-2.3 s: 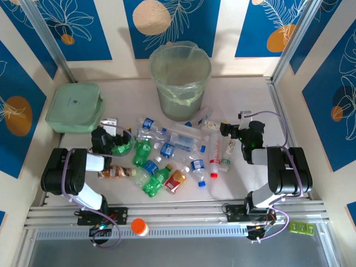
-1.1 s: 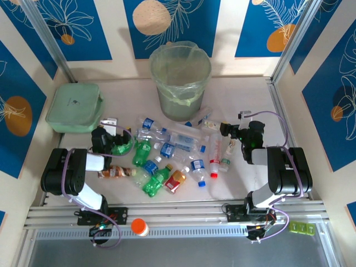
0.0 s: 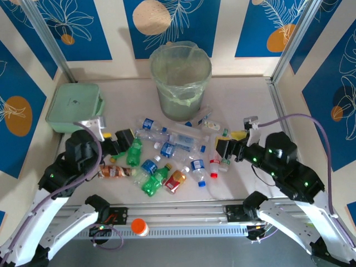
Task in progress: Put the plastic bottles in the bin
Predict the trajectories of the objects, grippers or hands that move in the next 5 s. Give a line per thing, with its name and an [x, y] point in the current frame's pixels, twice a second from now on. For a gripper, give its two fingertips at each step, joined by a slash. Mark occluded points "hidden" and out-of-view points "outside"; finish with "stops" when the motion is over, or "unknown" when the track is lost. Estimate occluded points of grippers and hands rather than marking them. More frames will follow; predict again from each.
clear bottle with green band and white cap: [228, 155] [228, 155] [228, 155] [228, 154] [228, 154] [229, 153] [228, 146] [216, 113] [205, 81] [194, 56] [186, 65]
robot's left gripper: [112, 134]/[131, 130] [115, 157]/[136, 154] [122, 138]/[142, 139] [122, 137]/[143, 139] [122, 137]/[142, 139] [122, 137]/[142, 139] [123, 136]/[143, 139] [124, 136]/[143, 139] [124, 126]/[144, 130] stops
robot's right gripper: [216, 138]/[231, 133] [220, 150]/[238, 153] [222, 149]/[240, 155] [227, 146]/[242, 152] [225, 146]/[239, 151] [227, 147]/[236, 150] [231, 142]/[240, 146] [218, 139]/[228, 140] [201, 101]/[212, 101] [190, 41]/[199, 42] [178, 58]/[187, 59]

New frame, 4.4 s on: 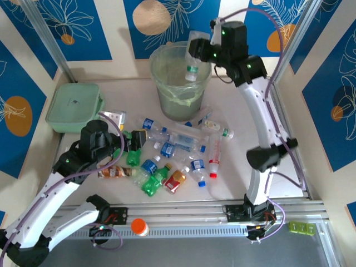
clear bottle with green band and white cap: [195, 55] [187, 63] [180, 72] hidden hidden hidden hidden hidden hidden hidden hidden
robot's left gripper: [123, 126]/[144, 131] [122, 125]/[143, 129] [122, 125]/[143, 129] [122, 125]/[143, 129] [120, 124]/[141, 129] [118, 124]/[139, 128] [114, 130]/[133, 129] [100, 155]/[120, 144] [94, 176]/[111, 160] [100, 184]/[108, 164] [104, 186]/[110, 166]
robot's right gripper: [192, 46]/[202, 48] [180, 54]/[189, 56] [173, 69]/[181, 69] [170, 76]/[183, 75] [169, 76]/[184, 74] [175, 48]/[192, 47] [198, 74]/[216, 73] [211, 125]/[226, 127] [214, 136]/[228, 140] stops

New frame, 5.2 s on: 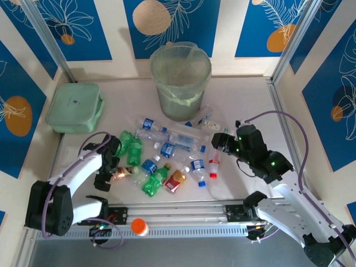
brown coffee bottle: [119, 174] [118, 174] [116, 174] [112, 164] [123, 142] [135, 120] [148, 92] [161, 60] [180, 57] [187, 75] hidden
robot's left gripper: [106, 187]/[112, 168] [109, 183]/[113, 170] [107, 180]/[110, 168] [101, 168]/[106, 156] [119, 148]/[128, 141] [134, 125]/[143, 123] [145, 82]/[155, 80] [156, 52]/[166, 49] [174, 47]/[184, 46] [180, 67]/[191, 69] [177, 68]/[192, 70]
robot's right gripper: [216, 137]/[230, 141] [218, 136]/[232, 140] [219, 136]/[233, 140] [220, 137]/[234, 141] [217, 138]/[231, 142] [213, 138]/[227, 140] [212, 136]/[226, 138] [213, 133]/[226, 135] [206, 140]/[219, 143] [200, 144]/[213, 146] [202, 143]/[216, 144]

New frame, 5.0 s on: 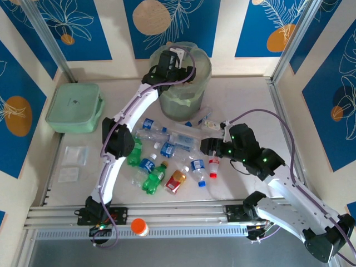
white-labelled bottle with red cap: [215, 155] [215, 155] [215, 155] [215, 155] [215, 155] [215, 155] [216, 154] [213, 145] [209, 134] [201, 109] [194, 60]
robot's left gripper: [177, 68]/[192, 70] [166, 53]/[182, 55] [152, 90]/[168, 93] [134, 122]/[150, 126] [133, 127]/[149, 130] [134, 130]/[150, 133] [133, 129]/[149, 132] [135, 129]/[150, 132] [133, 125]/[148, 128] [130, 121]/[146, 124] [134, 116]/[148, 118]
robot's right gripper: [202, 143]/[216, 144] [207, 140]/[221, 140] [206, 151]/[220, 150] [215, 147]/[230, 150] [212, 143]/[226, 145] [211, 149]/[224, 150] [212, 148]/[221, 149] [214, 145]/[223, 147] [207, 138]/[216, 138] [197, 103]/[205, 103] [195, 48]/[204, 48]

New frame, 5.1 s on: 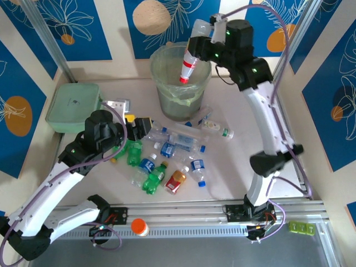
white-labelled bottle with red cap: [194, 50] [183, 56] [178, 68] [180, 84] [181, 99] stops
robot's left gripper: [134, 116]/[149, 118] [133, 121]/[148, 123] [132, 120]/[147, 122] [131, 120]/[147, 122] [131, 120]/[147, 122] [129, 123]/[144, 126] [139, 142]/[151, 145] [141, 148]/[153, 149] stops
robot's right gripper: [191, 42]/[200, 42] [181, 49]/[188, 50] [174, 63]/[182, 64] [171, 65]/[183, 66] [174, 49]/[186, 49] [173, 73]/[186, 69] [191, 139]/[203, 135] [196, 151]/[209, 149] [193, 160]/[206, 158] [193, 165]/[206, 162] [193, 166]/[203, 164]

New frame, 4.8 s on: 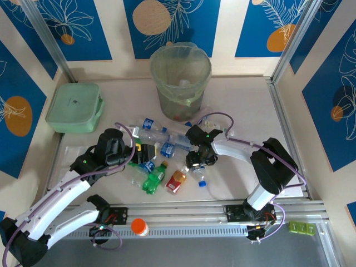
clear bottle with blue label and blue cap: [197, 167] [199, 167] [202, 160] [204, 123] [199, 67] [188, 53] [177, 70] [174, 75] hidden hidden hidden
robot's left gripper: [144, 147]/[155, 148] [144, 147]/[155, 148] [142, 144]/[154, 146] [136, 129]/[149, 132] [130, 124]/[144, 128] [129, 123]/[144, 127] [130, 124]/[144, 128] [129, 123]/[144, 128] [129, 123]/[144, 127] [129, 132]/[144, 135] [125, 138]/[140, 142]
robot's right gripper: [193, 166]/[204, 164] [194, 166]/[204, 164] [196, 158]/[206, 157] [199, 119]/[208, 117] [199, 58]/[209, 59] [182, 51]/[190, 52] [169, 69]/[178, 69] [166, 72]/[178, 72] [167, 65]/[180, 65] [168, 81]/[183, 76] [190, 124]/[204, 117]

